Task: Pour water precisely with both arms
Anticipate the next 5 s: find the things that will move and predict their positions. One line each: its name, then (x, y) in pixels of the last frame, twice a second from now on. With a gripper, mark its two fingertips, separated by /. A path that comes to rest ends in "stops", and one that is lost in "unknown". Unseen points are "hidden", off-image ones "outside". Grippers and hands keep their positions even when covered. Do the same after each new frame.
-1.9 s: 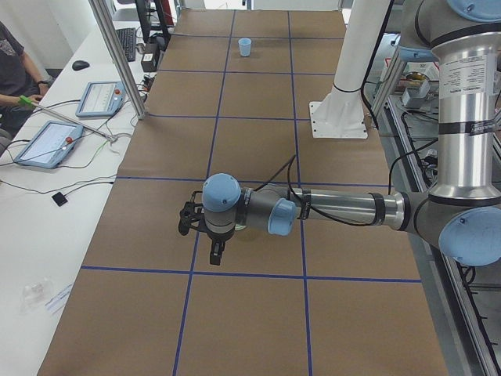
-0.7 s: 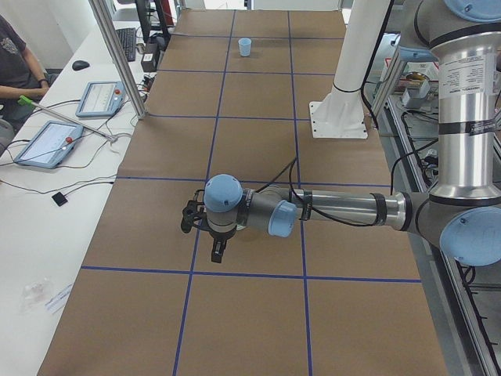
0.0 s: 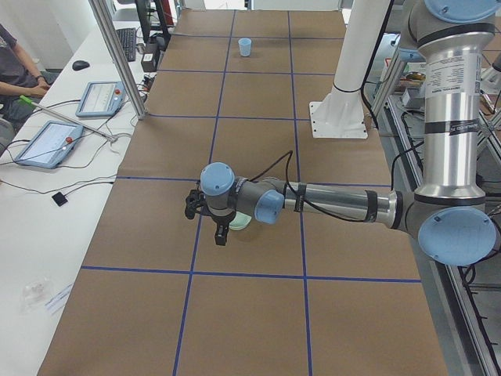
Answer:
light green bowl: (236, 216) (236, 216) hidden hidden hidden hidden hidden (233, 114) stops
robot's left gripper: (224, 240)/(229, 215) (230, 232)/(234, 211) (233, 234)/(236, 215) (235, 239)/(237, 225) (236, 219)/(236, 219) (230, 183)/(230, 183) (242, 139)/(242, 138) (236, 124)/(236, 124) stops

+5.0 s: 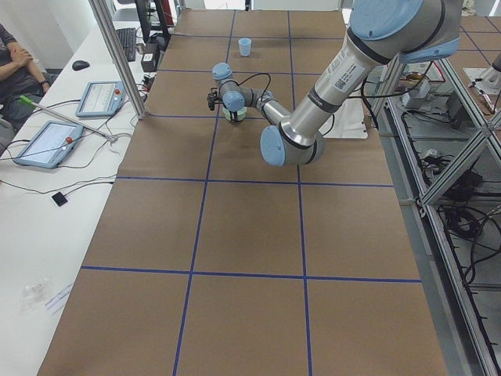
robot's left gripper: (237, 122)/(237, 121) (234, 124)/(234, 116) (231, 125)/(230, 110) (235, 151)/(235, 133) (231, 173)/(233, 155) (229, 178)/(231, 160) stops
robot's right gripper: (247, 11)/(247, 6) (247, 11)/(247, 6) (246, 17)/(244, 12) (248, 26)/(245, 22) (252, 33)/(246, 28) (253, 41)/(245, 35) (254, 45)/(246, 39) (251, 48)/(244, 42) (249, 50)/(241, 44) (248, 50)/(242, 45) (245, 48)/(239, 44)

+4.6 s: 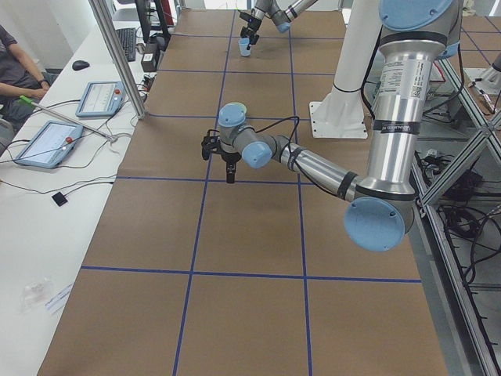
light blue cup: (245, 47) (239, 52) (233, 58) (227, 63) (231, 76) (236, 89) stops
robot's left gripper: (231, 182)/(232, 164) (231, 181)/(232, 163) (230, 185)/(232, 166) (230, 188)/(233, 169) (231, 190)/(233, 172) (230, 192)/(232, 173) (230, 191)/(232, 173) (230, 193)/(232, 174) (230, 195)/(232, 176) stops
robot's right gripper: (248, 49)/(242, 45) (244, 48)/(238, 44) (230, 53)/(225, 48) (230, 71)/(224, 64) (239, 87)/(232, 79) (240, 96)/(233, 86) (237, 95)/(228, 86) (240, 93)/(231, 86) stops

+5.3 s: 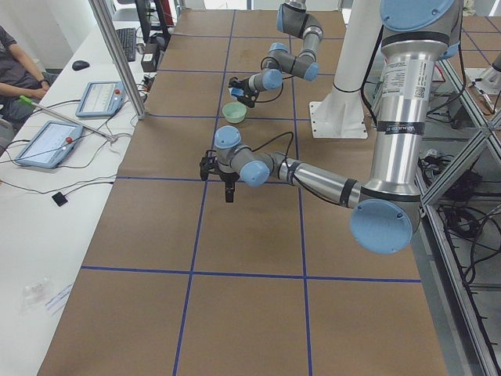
light blue cup: (237, 91) (236, 91) (236, 84) (236, 76) (237, 67) (243, 49) (246, 43) (248, 43) stops
robot's right gripper: (240, 92)/(230, 86) (239, 90)/(230, 84) (239, 91)/(230, 84) (243, 90)/(236, 80) (239, 75)/(235, 66) (245, 55)/(242, 47) (248, 45)/(246, 39) (251, 46)/(250, 42) stops

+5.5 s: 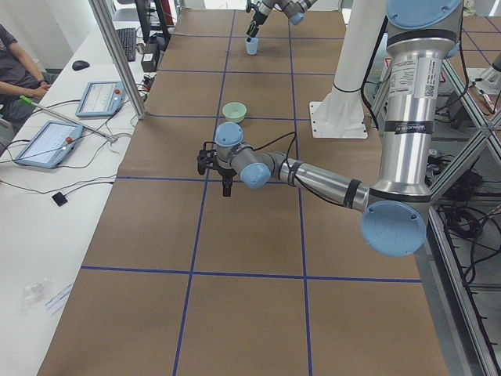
light green bowl: (235, 112) (235, 112) (235, 112) (235, 112) (235, 112) (235, 112) (235, 112) (235, 112) (234, 117) (231, 139) (227, 160)
robot's left gripper: (227, 194)/(228, 174) (217, 199)/(220, 178) (206, 222)/(212, 199) (207, 188)/(210, 167) (225, 144)/(225, 127) (234, 126)/(233, 112) (237, 125)/(236, 113) (238, 128)/(237, 116) (237, 128)/(236, 120) (230, 121)/(230, 121) (224, 156)/(224, 156)
robot's right gripper: (248, 41)/(248, 35) (246, 30)/(245, 24) (244, 16)/(242, 10) (248, 12)/(246, 6) (250, 10)/(248, 5) stops

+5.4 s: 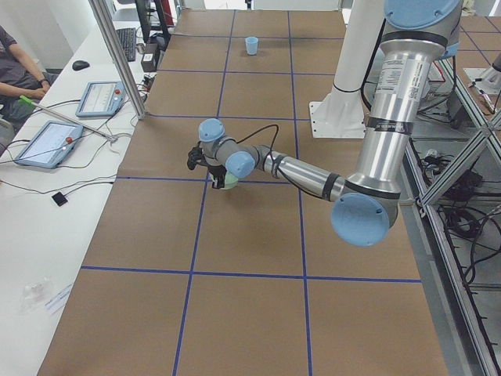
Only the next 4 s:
light green bowl: (225, 177) (233, 199) (238, 214) (237, 217) stops
robot's left gripper: (223, 195)/(223, 194) (231, 220)/(231, 219) (234, 225)/(235, 224) (234, 225)/(234, 224) (230, 225)/(235, 208) (223, 212)/(229, 190) (222, 235)/(230, 210) (237, 245)/(242, 219) (244, 260)/(246, 233)

